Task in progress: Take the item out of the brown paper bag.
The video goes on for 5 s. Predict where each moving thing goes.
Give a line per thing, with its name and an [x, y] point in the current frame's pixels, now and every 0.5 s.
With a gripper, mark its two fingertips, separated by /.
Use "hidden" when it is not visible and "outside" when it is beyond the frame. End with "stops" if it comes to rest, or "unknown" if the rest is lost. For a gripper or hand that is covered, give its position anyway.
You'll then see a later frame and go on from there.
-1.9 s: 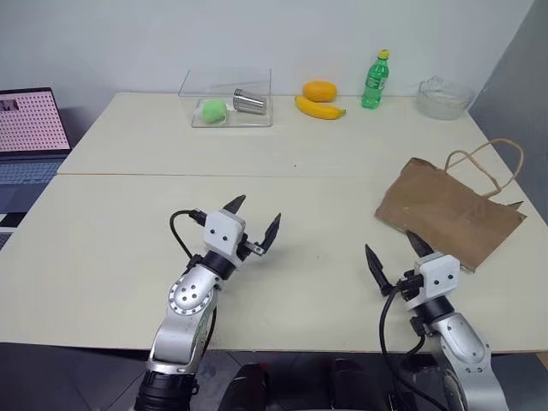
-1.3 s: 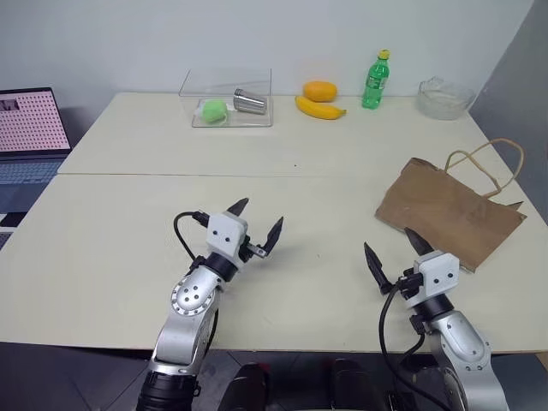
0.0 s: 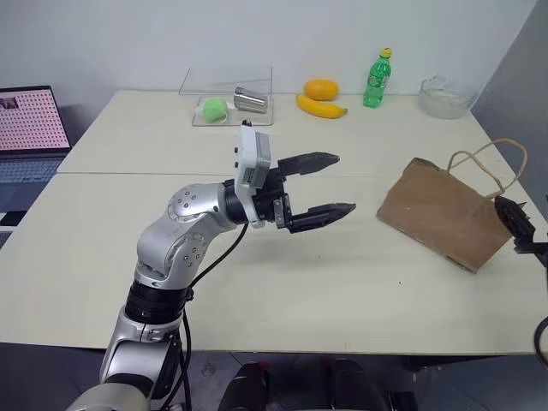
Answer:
brown paper bag: [452, 210] [452, 210] [453, 208] [453, 210] [454, 210] [455, 209] [458, 194] [410, 162] [348, 161] [331, 163] [313, 165]
left gripper: [340, 158]/[356, 205] [339, 161]/[355, 209] [339, 164]/[355, 213] [338, 166]/[354, 215] [340, 164]/[356, 214] [341, 166]/[357, 217] [336, 166]/[352, 215] [299, 163]/[330, 197] [260, 175]/[299, 199] [254, 169]/[294, 194] [249, 163]/[289, 188]
right gripper: [496, 197]/[545, 194] [482, 204]/[525, 197] [476, 200]/[512, 191] [478, 181]/[514, 173] [474, 157]/[510, 145] [479, 151]/[489, 146] [482, 124]/[485, 121] [412, 88]/[414, 84] [339, 86]/[342, 82] [320, 92]/[323, 87] [302, 97]/[304, 93]

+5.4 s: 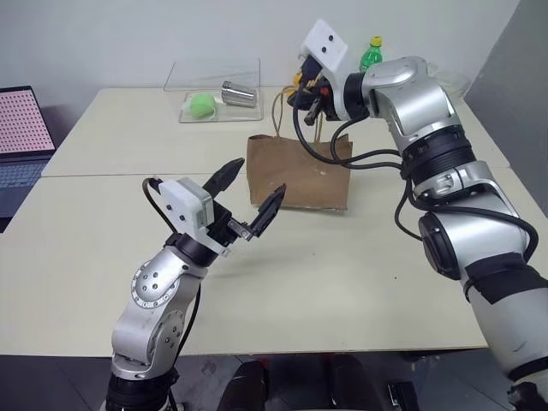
brown paper bag: [299, 167] [303, 171] [305, 172] [306, 172] [308, 172] [308, 172] [308, 180] [309, 197] [313, 216] [318, 235] [321, 243]
left gripper: [244, 158]/[285, 184] [244, 162]/[285, 188] [243, 167]/[284, 191] [248, 165]/[289, 190] [245, 153]/[275, 172] [250, 129]/[259, 137] [269, 144]/[271, 148] [276, 179]/[275, 186] [279, 203]/[274, 218] [281, 228]/[273, 251] [303, 256]/[290, 286]
right gripper: [287, 101]/[289, 97] [291, 106]/[296, 96] [295, 116]/[307, 88] [332, 151]/[345, 121] [345, 199]/[366, 171] [338, 226]/[366, 205] [338, 237]/[368, 219] [347, 256]/[377, 235] [363, 276]/[391, 253] [380, 297]/[406, 270] [374, 316]/[396, 286]

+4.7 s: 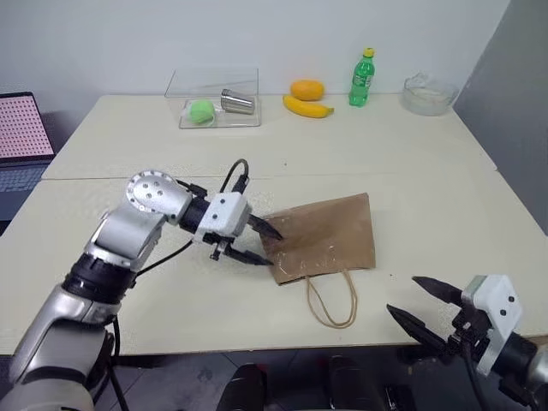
brown paper bag: [319, 242] [323, 243] [323, 243] [325, 235] [327, 227] [328, 226] [329, 213] [327, 200] [326, 206] [330, 219] [327, 218]
left gripper: [283, 238]/[273, 264] [316, 267]/[301, 301] [350, 281]/[338, 312] [357, 255]/[355, 259] [365, 240]/[362, 244] [364, 233]/[362, 236] [356, 181]/[359, 187] [354, 123]/[355, 128] [355, 136]/[356, 140] [360, 164]/[362, 168] [355, 159]/[357, 164]
right gripper: [386, 305]/[412, 277] [366, 323]/[385, 291] [366, 328]/[387, 297] [360, 332]/[380, 298] [331, 318]/[348, 287] [310, 311]/[319, 292] [323, 288]/[325, 284] [321, 285]/[325, 282] [319, 284]/[329, 270] [344, 310]/[357, 280] [319, 249]/[341, 223]

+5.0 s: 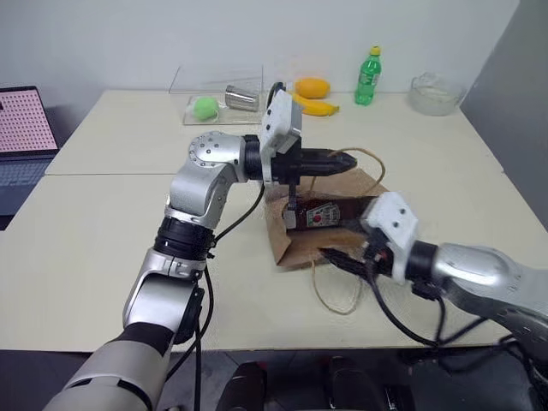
brown paper bag: [327, 218] [326, 215] [323, 214] [321, 210] [317, 205] [315, 202] [313, 198] [314, 194] [314, 182] [311, 175] [311, 175]
red ketchup bottle: [323, 214] [322, 213] [320, 213] [317, 212] [329, 211] [372, 211] [414, 211] [426, 209] [422, 207] stops
left gripper: [355, 159]/[357, 164] [350, 149]/[352, 153] [347, 145]/[349, 149] [343, 140]/[345, 144] [336, 135]/[339, 139] [335, 136]/[337, 140] [334, 137]/[336, 141] [334, 137]/[336, 141] [323, 123]/[327, 135] [268, 101]/[284, 132] [220, 183]/[251, 197]
right gripper: [319, 249]/[341, 223] [310, 239]/[325, 208] [312, 233]/[317, 199] [315, 227]/[319, 198] [333, 227]/[339, 196] [370, 226]/[381, 197] [407, 225]/[423, 198] [414, 217]/[435, 179] [360, 204]/[402, 173] [361, 193]/[405, 164] [371, 203]/[416, 182]

